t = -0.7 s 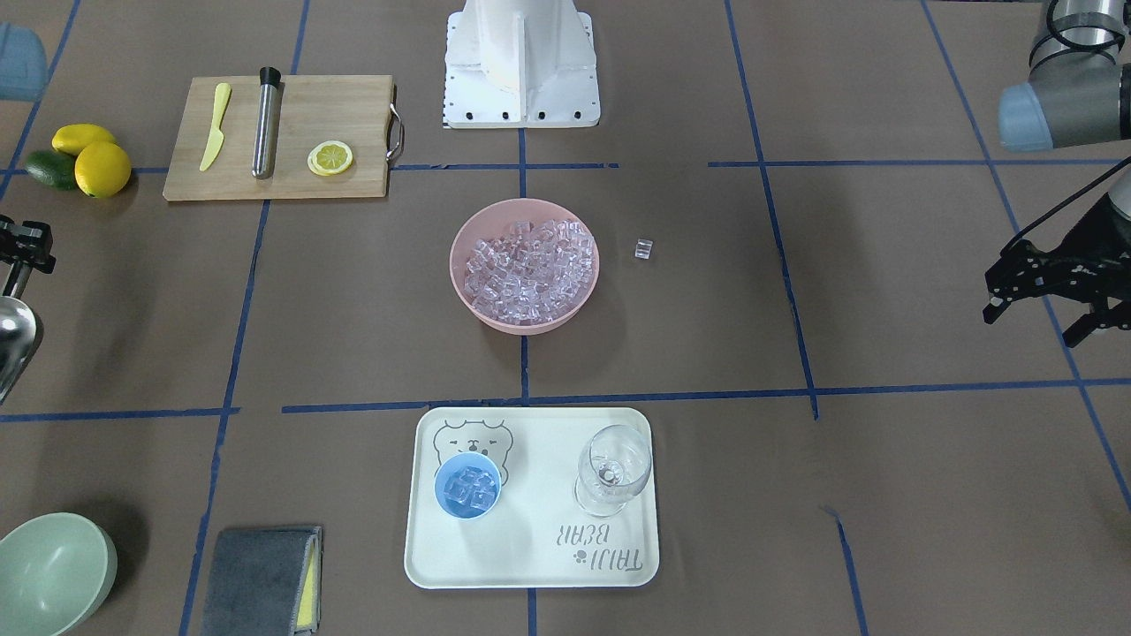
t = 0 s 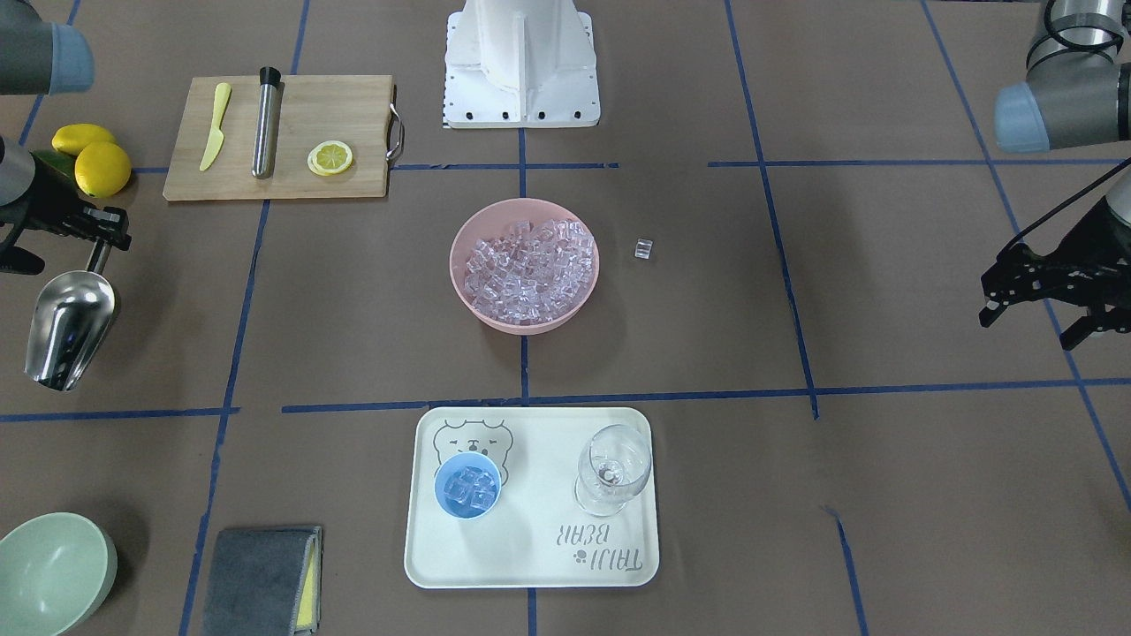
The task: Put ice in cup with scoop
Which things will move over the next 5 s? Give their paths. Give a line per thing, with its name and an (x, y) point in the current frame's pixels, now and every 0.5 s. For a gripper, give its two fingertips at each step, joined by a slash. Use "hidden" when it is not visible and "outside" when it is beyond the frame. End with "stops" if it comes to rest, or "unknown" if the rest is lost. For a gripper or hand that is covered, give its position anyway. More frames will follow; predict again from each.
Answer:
metal scoop: (76, 316) (100, 312) (125, 309) (145, 306) stops
robot's left gripper: (1059, 343)/(985, 322) (1060, 345)/(985, 323) (1061, 345)/(985, 324) (1060, 346)/(985, 324) (1060, 342)/(984, 322) (1127, 329)/(1044, 308) outside outside outside stops
robot's right gripper: (134, 240)/(120, 239) (160, 231)/(146, 231) (175, 231)/(160, 230) (195, 228)/(139, 226) (147, 235)/(81, 237) outside outside outside outside outside outside

